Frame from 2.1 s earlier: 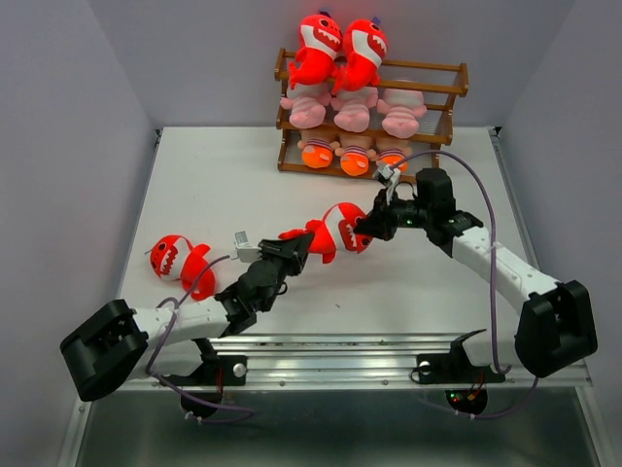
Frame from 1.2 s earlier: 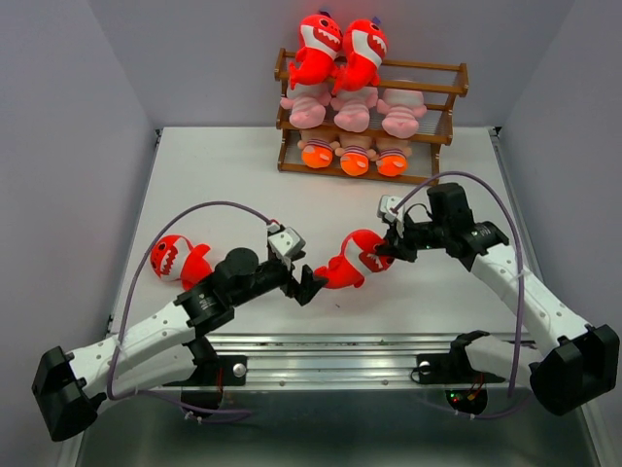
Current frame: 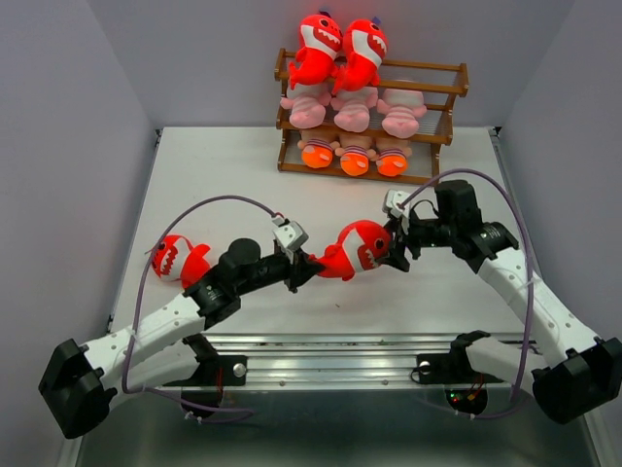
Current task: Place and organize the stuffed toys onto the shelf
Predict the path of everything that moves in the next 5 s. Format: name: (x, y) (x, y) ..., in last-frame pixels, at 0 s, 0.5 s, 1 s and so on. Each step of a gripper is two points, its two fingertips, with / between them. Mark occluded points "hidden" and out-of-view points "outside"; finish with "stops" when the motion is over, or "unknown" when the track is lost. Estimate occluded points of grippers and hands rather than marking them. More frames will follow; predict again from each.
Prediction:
red plush shark: (355, 250) (328, 196) (376, 101) (406, 64) (405, 61) (403, 55) (404, 59) (405, 61) stops
robot's left gripper: (322, 262)/(323, 263) (314, 222)/(315, 223) (366, 130)/(368, 131) (396, 89)/(398, 90) stops
robot's right gripper: (374, 260)/(380, 232) (412, 211)/(439, 200) (414, 216)/(440, 205) stops

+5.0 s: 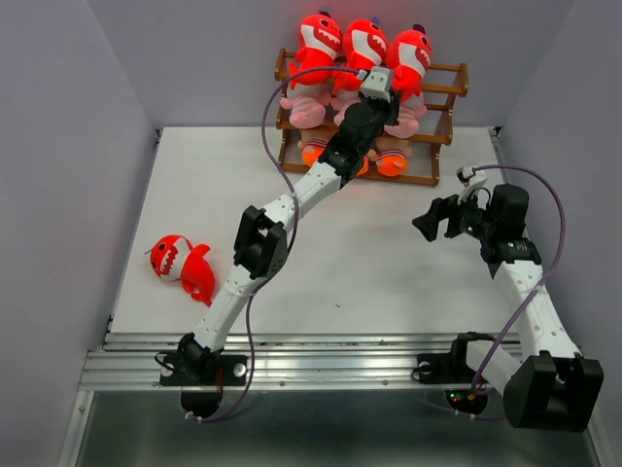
red plush shark: (184, 265) (184, 265) (184, 265) (184, 265) (184, 265) (184, 265) (184, 265) (184, 265) (200, 255) (269, 251) (351, 261)
robot's left gripper: (396, 90)/(399, 91) (388, 90)/(406, 93) (381, 89)/(412, 94) (380, 82)/(413, 88) (365, 90)/(399, 95) (278, 111)/(313, 110) (177, 213)/(205, 192) (171, 260)/(193, 234) (174, 258)/(181, 250) (265, 245)/(271, 241) (344, 247)/(350, 244)
robot's right gripper: (413, 219)/(438, 208) (413, 219)/(438, 208) (414, 219)/(439, 208) (414, 219)/(440, 208) (415, 219)/(441, 208) (404, 233)/(423, 215) (400, 244)/(414, 225) (400, 244)/(414, 224) (400, 244)/(414, 223) (398, 251)/(409, 229) (379, 248)/(392, 229)

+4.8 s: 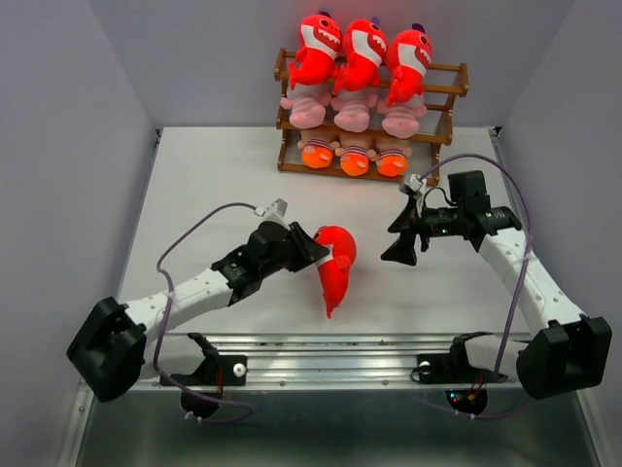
red plush shark: (334, 265) (376, 255) (380, 258) (388, 248) (389, 255) (392, 264) (391, 264) (390, 256) (394, 265) (385, 262) (382, 229)
robot's left gripper: (320, 252)/(326, 249) (364, 243)/(371, 241) (369, 248)/(375, 246) (323, 237)/(338, 238) (350, 243)/(358, 249) (369, 257)/(373, 255) (372, 258)/(373, 257) (361, 260)/(366, 256) (383, 252)/(386, 255) (378, 250)/(378, 250) (369, 212)/(370, 212)
robot's right gripper: (381, 255)/(388, 231) (378, 240)/(396, 229) (381, 238)/(381, 238) (396, 226)/(396, 226) (398, 231)/(398, 231) (397, 240)/(397, 240) (396, 244)/(396, 244) (399, 232)/(399, 232) (399, 238)/(399, 238) (400, 238)/(404, 225) (402, 238)/(416, 217)

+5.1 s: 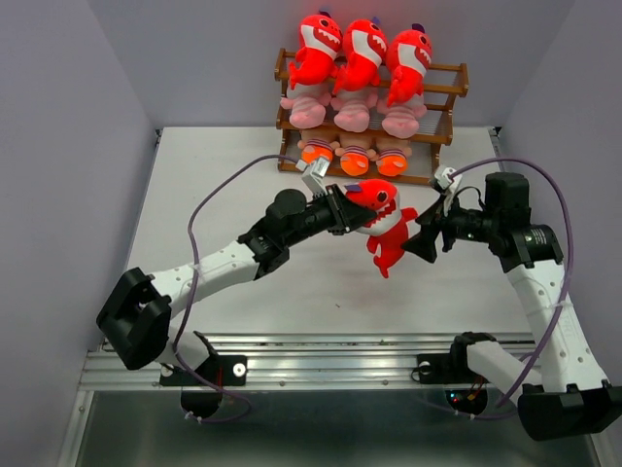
red plush shark: (381, 220) (384, 221) (386, 213) (390, 207) (431, 138) (472, 68) (472, 48) (456, 55) (452, 57) stops
robot's left gripper: (373, 213)/(375, 213) (376, 213)/(379, 211) (379, 207)/(381, 205) (361, 209)/(379, 197) (268, 186)/(302, 197) (235, 221)/(270, 235) (236, 219)/(270, 234) stops
robot's right gripper: (401, 243)/(415, 220) (395, 245)/(412, 222) (399, 231)/(405, 224) (399, 229)/(399, 229) (429, 150)/(429, 150) (478, 85)/(478, 85) (468, 72)/(468, 72) (451, 76)/(451, 76) (447, 81)/(449, 82) (444, 79)/(452, 84) (441, 78)/(455, 86)

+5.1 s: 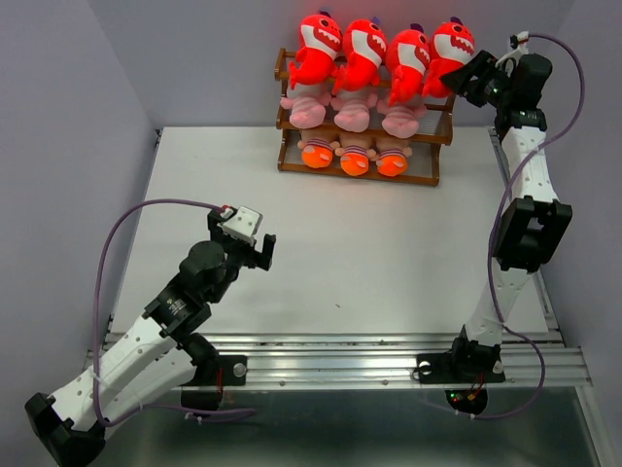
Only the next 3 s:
robot's left gripper: (240, 219)/(274, 235) (241, 219)/(274, 235) (240, 219)/(274, 235) (229, 217)/(265, 230) (217, 217)/(255, 227) stops
robot's right gripper: (441, 78)/(455, 86) (443, 73)/(460, 82) (447, 74)/(468, 82) (450, 137)/(481, 134) (465, 196)/(500, 205) (470, 219)/(503, 233) (478, 217)/(511, 233)

